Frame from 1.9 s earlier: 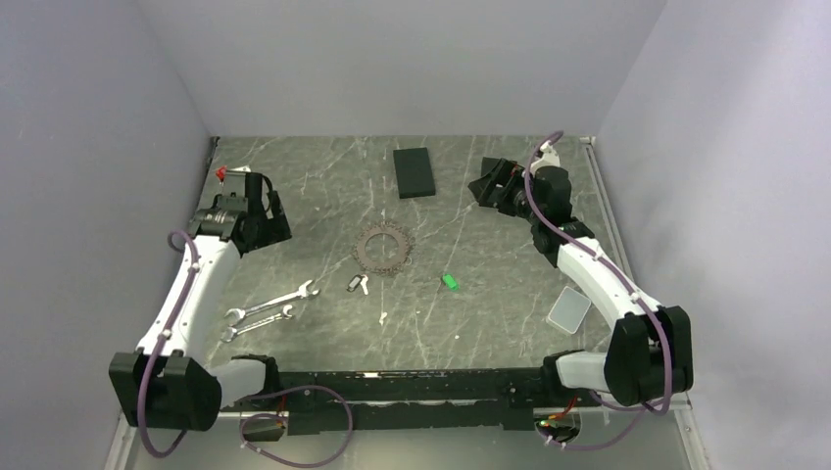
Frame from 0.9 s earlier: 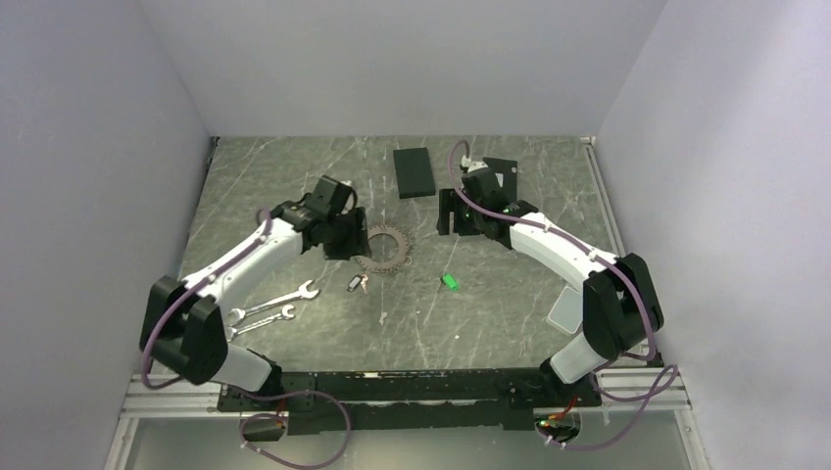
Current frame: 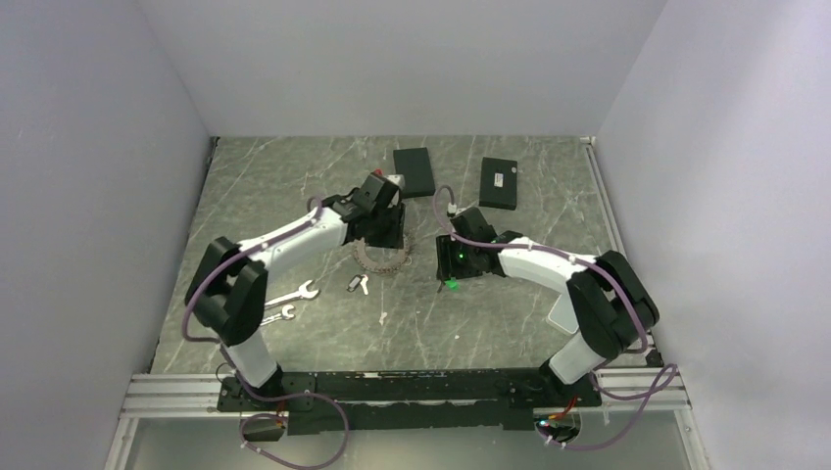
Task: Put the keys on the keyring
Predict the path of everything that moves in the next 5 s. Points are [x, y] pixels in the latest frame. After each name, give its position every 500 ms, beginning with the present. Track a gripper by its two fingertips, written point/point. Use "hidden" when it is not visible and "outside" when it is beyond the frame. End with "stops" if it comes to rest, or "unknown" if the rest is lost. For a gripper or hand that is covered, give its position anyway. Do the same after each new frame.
key with green tag: [448, 283] [447, 285] [462, 289] [465, 291] [464, 291] [464, 293] [465, 293] [465, 293] [464, 292] [461, 281] hidden
robot's left gripper: [390, 245]/[403, 246] [369, 255]/[382, 257] [360, 262]/[373, 264] [351, 262]/[367, 265] [324, 267]/[349, 273] [324, 268]/[349, 274] [324, 269]/[348, 275] [325, 270]/[349, 276] [324, 271]/[348, 278] [326, 271]/[351, 279] [337, 262]/[359, 272]
robot's right gripper: [438, 277]/[456, 275] [437, 277]/[452, 273] [445, 275]/[445, 275] [443, 284]/[467, 280] [457, 282]/[473, 284] [460, 288]/[470, 291] [463, 290]/[471, 293] [463, 289]/[467, 291] [464, 289]/[465, 290] [460, 281]/[460, 281] [448, 247]/[448, 247]

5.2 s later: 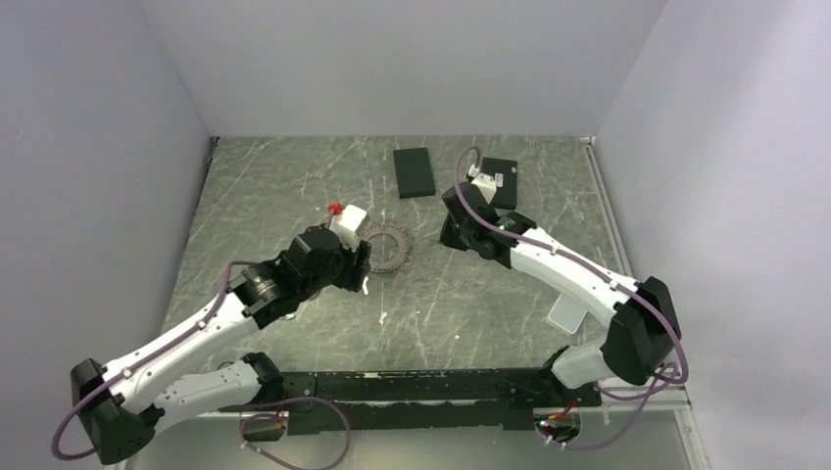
robot's left gripper: [350, 256]/[370, 266] [416, 251]/[424, 269] [431, 249]/[434, 258] [435, 236]/[440, 250] [436, 233]/[440, 242] [438, 234]/[440, 238] [441, 234]/[442, 238] [442, 232]/[442, 232] [440, 238]/[440, 238] [402, 251]/[402, 251] [358, 264]/[358, 264]
robot's right gripper: [444, 235]/[444, 235] [439, 210]/[439, 210] [443, 224]/[443, 224] [444, 228]/[444, 228] [443, 229]/[443, 229] [443, 229]/[443, 229] [444, 229]/[444, 229] [446, 227]/[446, 227] [424, 221]/[450, 230] [416, 214]/[450, 210] [405, 259]/[413, 230]

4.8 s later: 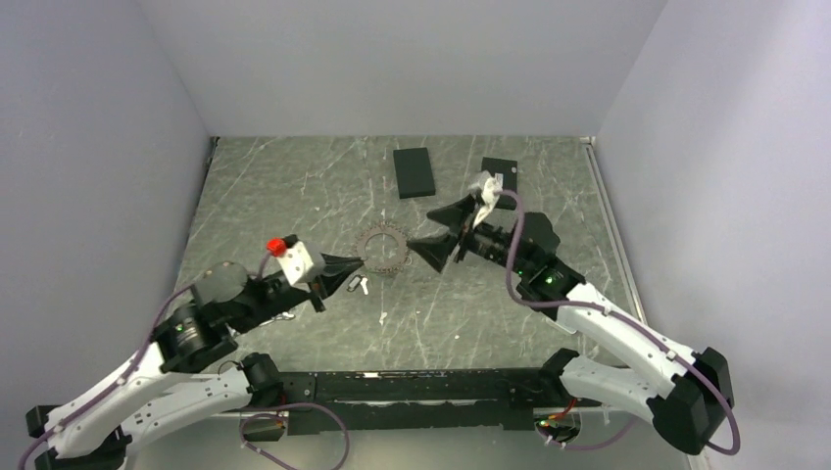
key with green tag: hidden hidden [390, 291] [393, 292] [393, 293] [386, 293] [385, 292] [401, 262] [442, 238] [466, 238] [468, 238]
robot's left gripper: [365, 261]/[365, 261] [360, 285]/[360, 285] [388, 287]/[388, 287] [389, 282]/[389, 282] [388, 282]/[388, 282] [387, 282]/[387, 282] [384, 278]/[387, 284] [361, 261]/[385, 289] [362, 252]/[390, 262] [384, 235]/[401, 232] [402, 247]/[409, 245]
robot's right gripper: [407, 241]/[426, 214] [404, 280]/[399, 251] [392, 281]/[390, 267] [391, 279]/[389, 268] [390, 278]/[389, 272] [388, 281]/[387, 276] [386, 280]/[386, 280] [391, 252]/[391, 252] [449, 227]/[449, 227] [472, 229]/[472, 229] [472, 230]/[472, 230]

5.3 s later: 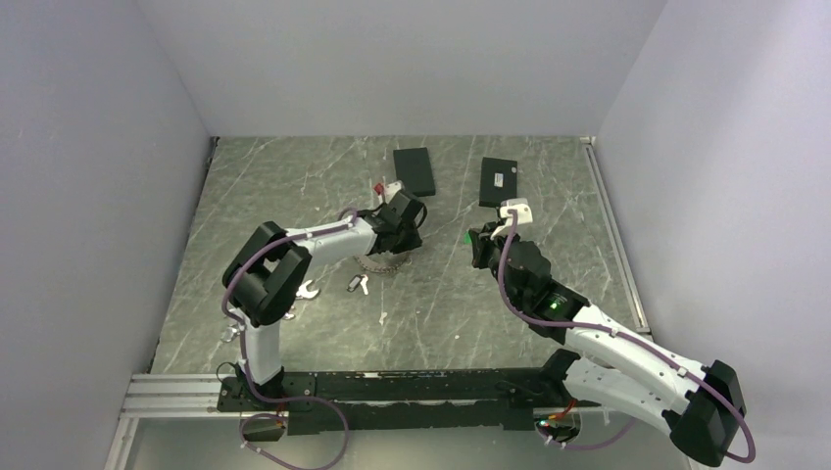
robot's left gripper: [410, 246]/[418, 244] [406, 247]/[428, 247] [398, 241]/[424, 243] [403, 246]/[426, 249] [409, 267]/[424, 272] [362, 261]/[386, 264] [357, 268]/[382, 264] [371, 256]/[388, 260] [403, 273]/[416, 277] [401, 275]/[418, 278] [395, 275]/[406, 277]

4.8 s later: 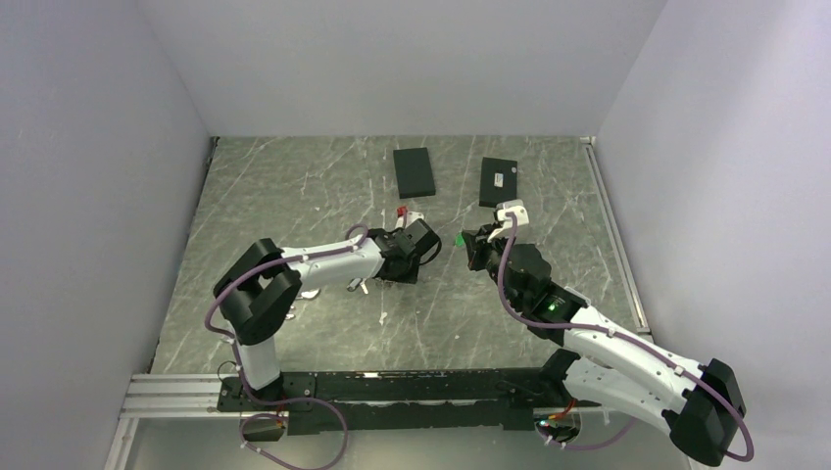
large metal keyring disc: [393, 258] [393, 258] [393, 258] [393, 258] [390, 258] [391, 260] [381, 263] [382, 282] [386, 287] [382, 279] [372, 266]
key with black tag: [357, 283] [357, 283] [357, 283] [357, 283] [357, 283] [357, 283] [346, 294] [342, 296] [341, 296] [339, 292] [335, 285]
robot's left gripper: [396, 275]/[408, 277] [384, 277]/[393, 279] [391, 274]/[399, 276] [398, 270]/[405, 274] [408, 259]/[414, 261] [413, 267]/[417, 268] [403, 272]/[403, 272] [379, 281]/[400, 293] [343, 290]/[372, 286] [347, 281]/[347, 281] [349, 249]/[351, 249]

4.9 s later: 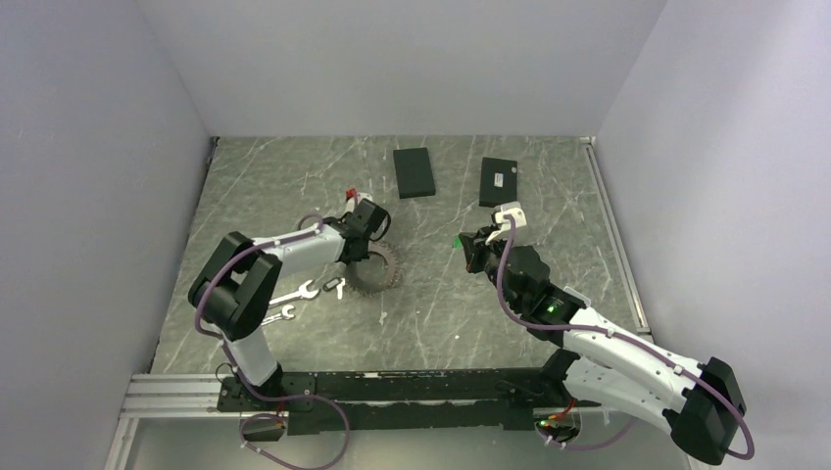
robot's left gripper: [350, 252]/[350, 252] [342, 248]/[361, 250] [353, 279]/[363, 278] [356, 285]/[362, 284] [347, 288]/[352, 287] [334, 287]/[341, 285] [351, 281]/[361, 277] [357, 281]/[363, 278] [353, 281]/[360, 278] [352, 284]/[359, 281] [354, 286]/[358, 284]

